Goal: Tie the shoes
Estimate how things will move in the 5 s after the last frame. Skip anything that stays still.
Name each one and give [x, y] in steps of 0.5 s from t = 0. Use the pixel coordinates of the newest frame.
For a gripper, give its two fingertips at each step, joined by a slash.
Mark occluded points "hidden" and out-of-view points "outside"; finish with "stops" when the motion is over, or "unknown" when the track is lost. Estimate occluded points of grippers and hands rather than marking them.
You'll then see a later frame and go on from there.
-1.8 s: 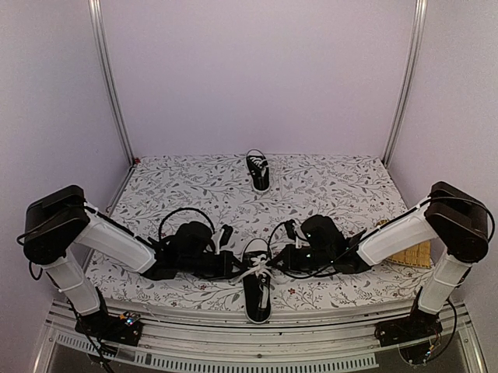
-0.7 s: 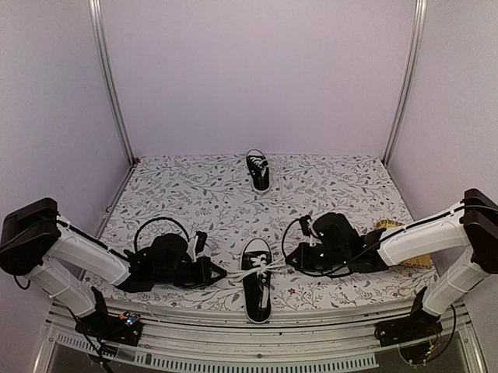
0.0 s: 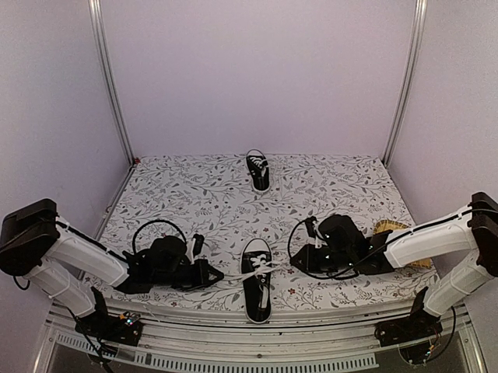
black sneaker with white laces: [257, 281] [257, 281] [254, 274] [252, 267] [238, 257] [220, 245] [202, 234] [191, 226] stops
black sneaker with white laces: [258, 171] [258, 171] [258, 171] [258, 171] [258, 173] [259, 176] [260, 178] [263, 193] [268, 230] [272, 255] [272, 255]
robot's left gripper: [222, 276]/[223, 276] [241, 268]/[260, 267] [250, 285]/[268, 285] [257, 275]/[258, 275] [203, 223]/[204, 223] [183, 214]/[200, 212] [185, 219]/[202, 216] [182, 222]/[198, 218] [203, 239]/[221, 238] [245, 237]/[264, 236] [260, 238]/[276, 238]
robot's right gripper: [291, 260]/[295, 261] [294, 247]/[313, 247] [301, 244]/[319, 245] [285, 225]/[307, 226] [248, 180]/[269, 183] [258, 182]/[274, 184] [260, 181]/[261, 181] [272, 193]/[273, 193] [273, 274]/[287, 273] [300, 223]/[323, 228] [292, 226]/[307, 230]

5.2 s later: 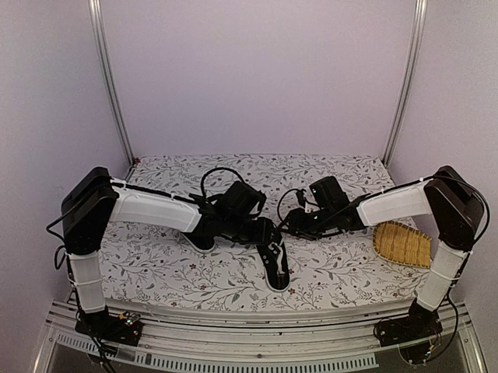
robot's left gripper: [261, 237]/[276, 236] [266, 239]/[268, 239] [259, 247]/[259, 247] [261, 253]/[262, 253] [262, 252]/[262, 252] [262, 252]/[262, 252] [260, 251]/[266, 251] [262, 241]/[273, 240] [267, 241]/[270, 241] [275, 240]/[279, 241] [274, 234]/[280, 235]
robot's right gripper: [279, 228]/[291, 232] [281, 235]/[283, 236] [286, 239]/[287, 239] [284, 269]/[290, 269] [298, 236]/[312, 241] [280, 245]/[291, 246] [286, 251]/[286, 251] [299, 248]/[299, 248] [292, 213]/[292, 213] [268, 198]/[269, 198] [266, 199]/[266, 199]

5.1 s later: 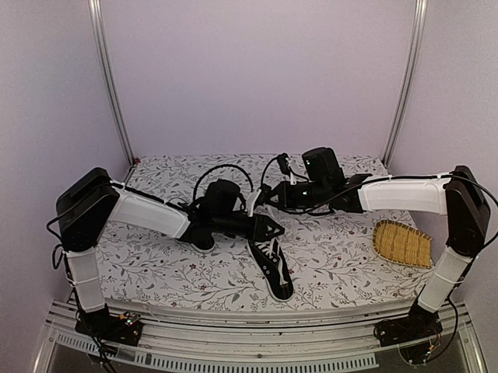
robot's left gripper: [276, 229]/[282, 231] [278, 228]/[278, 228] [268, 240]/[268, 240] [268, 236]/[268, 236] stops
robot's right gripper: [265, 199]/[265, 199] [263, 197]/[264, 197] [259, 202]/[272, 203] [294, 213]/[306, 215] [281, 225]/[293, 225] [286, 228]/[290, 228] [303, 209]/[303, 209] [285, 232]/[285, 232] [280, 268]/[281, 268] [274, 264]/[275, 264] [270, 255]/[270, 255]

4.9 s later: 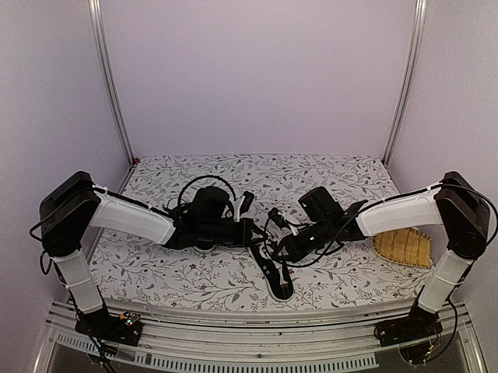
robot's left gripper: [266, 237]/[266, 237] [269, 233]/[269, 233] [275, 230]/[275, 230] [258, 233]/[270, 231] [243, 248]/[254, 245] [253, 246]/[260, 242] [258, 246]/[261, 244] [255, 248]/[258, 247] [259, 245]/[259, 245] [262, 243]/[264, 242] [249, 253]/[256, 250]
robot's right gripper: [272, 258]/[272, 258] [267, 248]/[267, 248] [260, 247]/[260, 247] [259, 257]/[259, 257] [258, 257]/[258, 256] [258, 257]/[258, 257] [258, 257]/[259, 257] [259, 257]/[259, 257] [262, 260]/[262, 260] [256, 256]/[256, 256] [260, 261]/[260, 261]

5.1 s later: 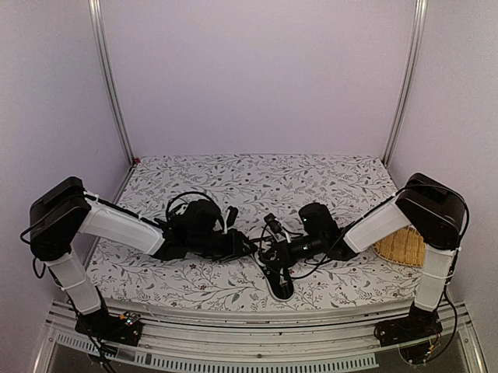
robot's left gripper: [250, 252]/[257, 249] [255, 255]/[259, 253] [260, 250]/[260, 250] [265, 247]/[272, 245] [246, 251]/[255, 249] [250, 257]/[257, 254] [261, 254]/[261, 253] [250, 262]/[250, 262] [243, 262]/[244, 262] stops
robot's right gripper: [260, 261]/[260, 261] [260, 261]/[260, 261] [260, 261]/[260, 261] [258, 263]/[258, 263] [258, 262]/[258, 262] [258, 262]/[258, 262] [258, 263]/[259, 263] [267, 259]/[273, 255] [262, 225]/[275, 219] [253, 232]/[271, 230] [253, 231]/[272, 229]

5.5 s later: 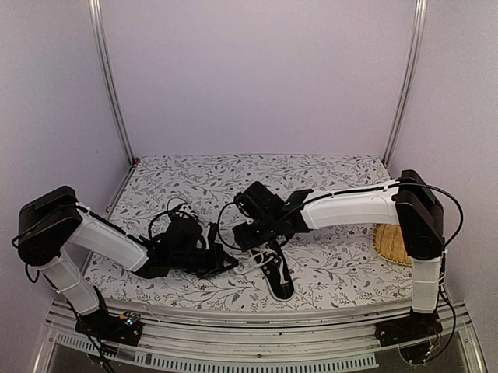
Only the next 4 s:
black sneaker with white laces: [271, 263] [271, 263] [271, 263] [267, 270] [263, 277] [263, 277] [262, 280] stops
robot's left gripper: [237, 263]/[237, 263] [234, 261]/[234, 261] [229, 245]/[229, 244] [241, 203]/[241, 203] [241, 214]/[241, 214] [249, 210]/[249, 210] [246, 213]/[246, 213] [249, 208]/[249, 208] [256, 206]/[257, 206]
robot's right gripper: [237, 240]/[257, 232] [256, 238]/[258, 236] [261, 221]/[262, 221] [236, 300]/[236, 300] [241, 304]/[244, 286] [251, 251]/[252, 250] [223, 314]/[223, 313] [229, 297]/[238, 274] [258, 233]/[272, 223]

